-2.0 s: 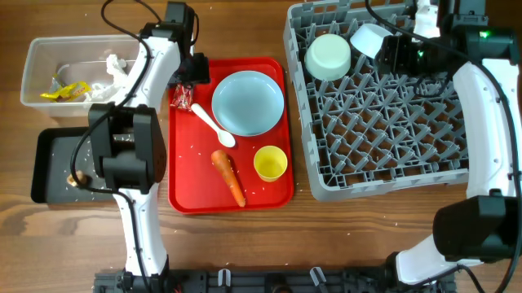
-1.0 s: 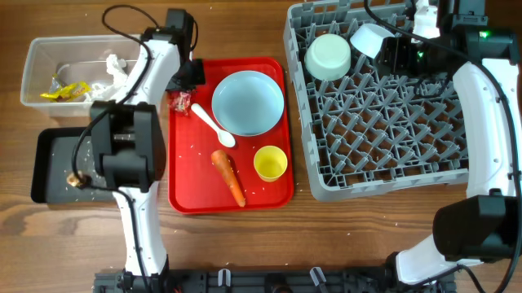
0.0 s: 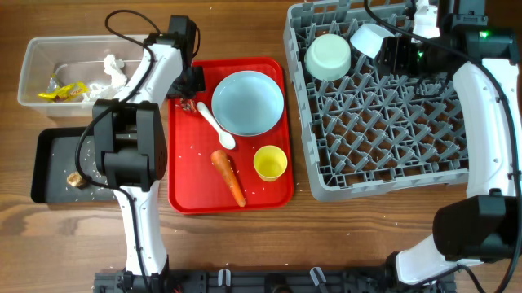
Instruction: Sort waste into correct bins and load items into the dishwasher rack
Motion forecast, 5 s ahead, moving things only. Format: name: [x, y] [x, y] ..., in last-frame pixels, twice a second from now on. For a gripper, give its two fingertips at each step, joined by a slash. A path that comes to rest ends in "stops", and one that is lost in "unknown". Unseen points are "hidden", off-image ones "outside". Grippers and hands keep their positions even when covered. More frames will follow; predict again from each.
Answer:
red candy wrapper: [188, 102] [140, 69] [95, 72] stops
yellow cup: [270, 164] [270, 164] [270, 164] [270, 164] [270, 164] [275, 165] [246, 77] [250, 48] [300, 67] [349, 85] [374, 118]
robot's left gripper: [189, 95]/[189, 95] [99, 31]/[103, 30] [151, 57]/[191, 49] [163, 74]/[199, 61] [220, 106]/[251, 107] [263, 159]/[264, 160] [233, 88]/[233, 88] [238, 50]/[238, 50] [239, 50]/[237, 48] [210, 78]/[228, 72] [204, 80]/[223, 75]
robot's right gripper: [375, 61]/[409, 65] [376, 60]/[410, 63] [373, 56]/[408, 60] [260, 62]/[289, 53] [307, 65]/[334, 64] [339, 68]/[367, 69] [310, 53]/[332, 51] [256, 52]/[264, 37] [244, 58]/[248, 45] [321, 72]/[342, 75] [360, 130]/[389, 131]

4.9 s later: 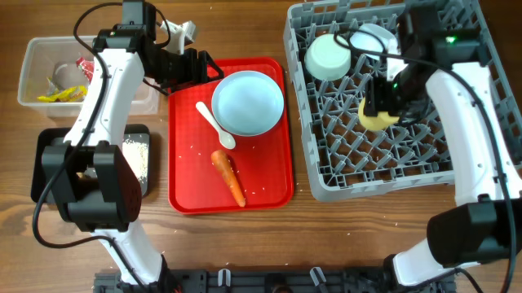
yellow cup: [378, 113] [358, 138] [355, 145] stops
orange carrot: [228, 177] [228, 177] [228, 177] [228, 177] [233, 177] [195, 162] [148, 156] [113, 164] stops
robot's left gripper: [204, 80]/[223, 75] [204, 80]/[223, 75] [203, 83]/[223, 78] [211, 100]/[238, 99] [226, 180]/[250, 177] [215, 171]/[221, 170] [106, 159]/[111, 152] [107, 168]/[117, 155] [178, 105]/[208, 96] [166, 116]/[200, 100] [165, 131]/[201, 115]
robot's right gripper: [367, 113]/[396, 114] [349, 134]/[376, 134] [342, 114]/[384, 115] [309, 90]/[345, 87] [307, 88]/[344, 84] [307, 87]/[344, 83] [307, 86]/[345, 82] [307, 86]/[344, 81] [276, 74]/[310, 66] [251, 114]/[280, 109] [263, 125]/[283, 124]

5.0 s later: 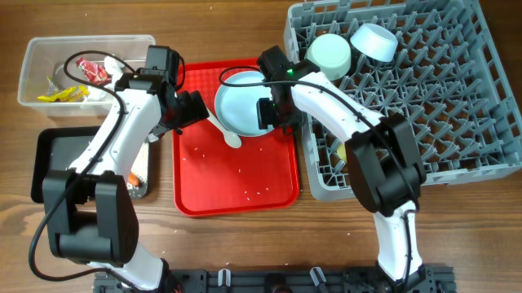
light blue plate: [250, 103] [300, 68] [350, 33] [433, 7] [431, 34] [431, 48] stops
white plastic spoon: [220, 127] [208, 149] [196, 170] [189, 183] [189, 183] [189, 183] [189, 183] [189, 183] [190, 183] [200, 176] [231, 151]
robot's left gripper: [165, 131]/[201, 115] [165, 132]/[201, 116] [165, 127]/[201, 111] [165, 123]/[201, 108] [166, 121]/[201, 105] [166, 120]/[201, 104] [96, 109]/[129, 79] [97, 115]/[130, 85] [97, 115]/[130, 85] [98, 119]/[131, 89] [99, 120]/[131, 91]
robot's right gripper: [263, 125]/[283, 124] [271, 125]/[271, 125] [323, 26]/[323, 26] outside [478, 10]/[482, 9] [402, 7]/[451, 1] [218, 133]/[248, 108] [208, 159]/[223, 122] [187, 173]/[203, 145] [192, 168]/[200, 153] [219, 136]/[219, 136]

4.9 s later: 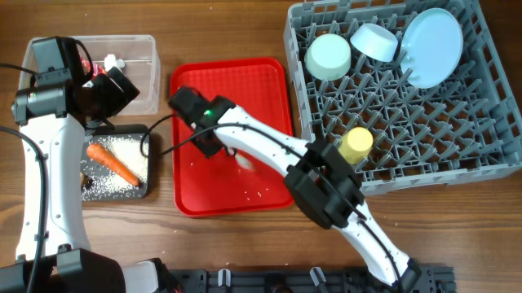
white plastic spoon: [227, 150] [250, 158] [262, 163] [259, 161] [307, 147] [355, 132] [384, 125] stops
robot's right gripper: [213, 141]/[218, 137] [233, 137]/[255, 123] [240, 155]/[254, 144] [245, 151]/[247, 149] [265, 91]/[266, 91] [394, 82]/[396, 82] [394, 81]/[442, 83] [418, 45]/[476, 47] [387, 113]/[435, 112] [375, 149]/[417, 148] [374, 149]/[418, 147]

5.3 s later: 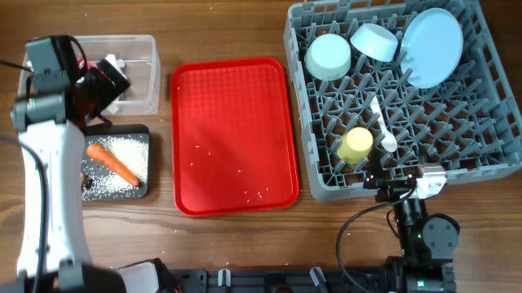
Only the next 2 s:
robot's left gripper: [84, 110]/[118, 80] [118, 140]/[158, 133] [124, 159]/[164, 152] stops

